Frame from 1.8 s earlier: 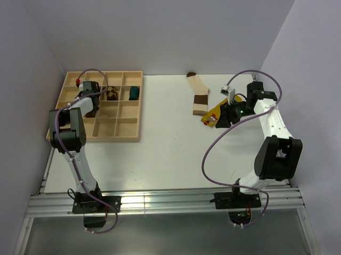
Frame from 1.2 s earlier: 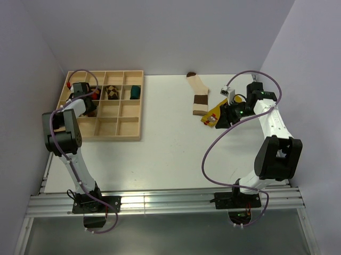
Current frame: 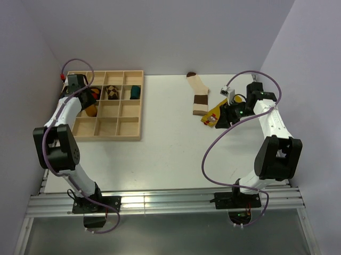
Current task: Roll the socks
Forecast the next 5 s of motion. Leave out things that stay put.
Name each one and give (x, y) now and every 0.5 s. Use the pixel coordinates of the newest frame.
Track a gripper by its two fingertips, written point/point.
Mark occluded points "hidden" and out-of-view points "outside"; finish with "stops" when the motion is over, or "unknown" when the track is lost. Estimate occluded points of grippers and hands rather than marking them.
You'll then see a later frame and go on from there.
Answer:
yellow sock with red motif: (220, 110) (220, 110) (220, 111) (219, 113) (205, 125) (194, 139) (193, 144) (194, 143) stops
robot's left gripper: (85, 107)/(92, 103) (125, 95)/(133, 93) (134, 95)/(142, 93) (134, 94)/(142, 93) (135, 100)/(143, 98) (129, 99)/(138, 98) (149, 107)/(157, 109) (179, 145)/(185, 151) (186, 152)/(191, 158) (190, 153)/(193, 158) (191, 156)/(192, 157)
robot's right gripper: (216, 127)/(221, 122) (217, 122)/(225, 117) (204, 127)/(210, 120) (206, 126)/(211, 121) (204, 131)/(205, 129) (186, 158)/(186, 156) (194, 163)/(194, 162) (195, 161)/(195, 160) stops

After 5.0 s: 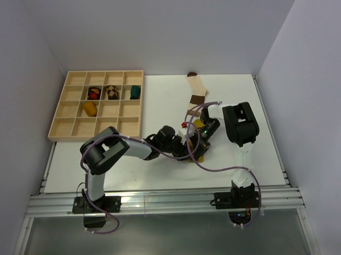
yellow sock with red motif: (196, 141) (196, 137) (194, 135) (185, 147) (185, 147) (186, 147) (185, 147) (185, 147) (185, 147) (187, 149) (190, 148)
robot's left gripper: (191, 156)/(192, 157) (193, 151)/(193, 151) (185, 150)/(185, 150) (177, 163)/(177, 163) (179, 164)/(179, 164) (180, 164)/(180, 164) (180, 164)/(180, 164) (180, 165)/(180, 165) (180, 165)/(181, 165) (180, 156)/(184, 155) (177, 148)/(183, 150)
robot's right gripper: (195, 160)/(196, 160) (196, 153)/(200, 150) (208, 136)/(214, 133) (203, 148)/(207, 140) (192, 165)/(192, 155) (186, 176)/(184, 168) (186, 169)/(185, 160) (185, 170)/(184, 161) (184, 167)/(183, 165) (189, 167)/(189, 166) (192, 164)/(192, 163)

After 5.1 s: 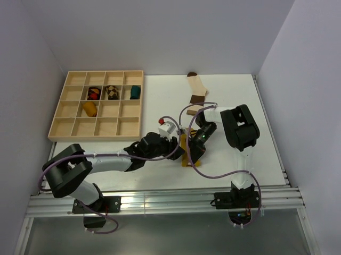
robot's left gripper: (179, 148)/(184, 151) (188, 158)/(192, 164) (190, 161)/(190, 162) (188, 160)/(188, 160) (187, 162)/(187, 162) (187, 160)/(187, 160) (185, 160)/(187, 159) (174, 150)/(180, 149) (179, 149)/(186, 154) (187, 154)/(192, 160) (194, 159)/(194, 159)
robot's right gripper: (192, 163)/(192, 163) (192, 163)/(193, 163) (192, 163)/(194, 162) (199, 145)/(203, 140) (198, 163)/(200, 151) (192, 169)/(191, 157) (189, 160)/(189, 158) (192, 163)/(192, 161) (193, 160)/(193, 159) (193, 161)/(194, 161) (196, 159)/(197, 156)

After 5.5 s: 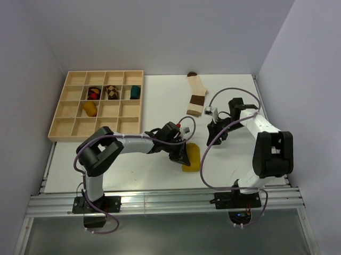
yellow sock with red motif: (191, 157) (191, 157) (191, 157) (190, 157) (190, 157) (192, 156) (193, 155) (194, 155) (195, 155) (200, 159) (196, 160)
robot's left gripper: (189, 165)/(189, 165) (189, 165)/(189, 165) (191, 163)/(191, 163) (191, 163)/(192, 162) (184, 160)/(188, 158) (169, 155)/(175, 154) (188, 157)/(194, 165) (188, 158)/(192, 167) (193, 164)/(193, 164) (197, 167)/(197, 167) (191, 164)/(191, 164)
robot's right gripper: (207, 145)/(210, 140) (203, 167)/(204, 156) (198, 168)/(197, 156) (196, 167)/(196, 162) (196, 162)/(196, 159) (196, 163)/(196, 162) (196, 163)/(196, 162) (195, 162)/(196, 162) (197, 162)/(199, 161) (201, 140)/(205, 137) (209, 139)/(214, 134)

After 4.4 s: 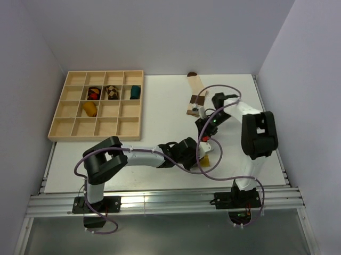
yellow sock with red motif: (200, 159) (197, 160) (195, 161) (192, 161) (190, 160) hidden (187, 159) (186, 157) (186, 155) hidden hidden
robot's left gripper: (197, 166)/(197, 166) (193, 165)/(193, 165) (191, 165)/(191, 165) (189, 163)/(189, 163) (188, 162)/(188, 162) (188, 161)/(188, 161) (180, 157)/(184, 156) (155, 140)/(161, 138) (167, 147)/(175, 150) (189, 158)/(195, 167) (193, 162)/(197, 171)
robot's right gripper: (198, 144)/(202, 141) (209, 141)/(214, 136) (206, 152)/(208, 142) (201, 166)/(201, 152) (197, 168)/(196, 154) (196, 164)/(194, 154) (193, 159)/(192, 155) (192, 157)/(191, 154) (192, 156)/(191, 154) (196, 163)/(196, 161) (200, 166)/(200, 165)

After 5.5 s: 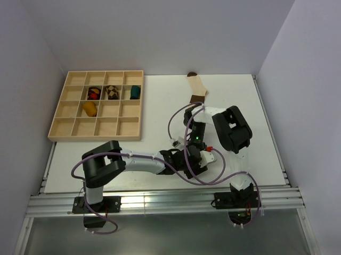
yellow sock with red motif: hidden (201, 162) (198, 157) (168, 111) hidden hidden hidden hidden hidden hidden (111, 109)
robot's left gripper: (195, 163)/(198, 172) (198, 166)/(198, 167) (194, 160)/(195, 161) (165, 115)/(167, 116) (99, 102)/(101, 101) (105, 111)/(106, 111) (112, 113)/(114, 113) (111, 113)/(116, 112) (107, 111)/(115, 108) (105, 94)/(114, 90) (113, 86)/(123, 83)
robot's right gripper: (202, 166)/(202, 164) (204, 166)/(204, 164) (199, 135)/(201, 130) (215, 117)/(219, 113) (215, 113)/(221, 109) (216, 117)/(221, 112) (216, 119)/(222, 115) (217, 120)/(222, 116) (217, 119)/(223, 115) (210, 115)/(216, 109) (194, 117)/(197, 108)

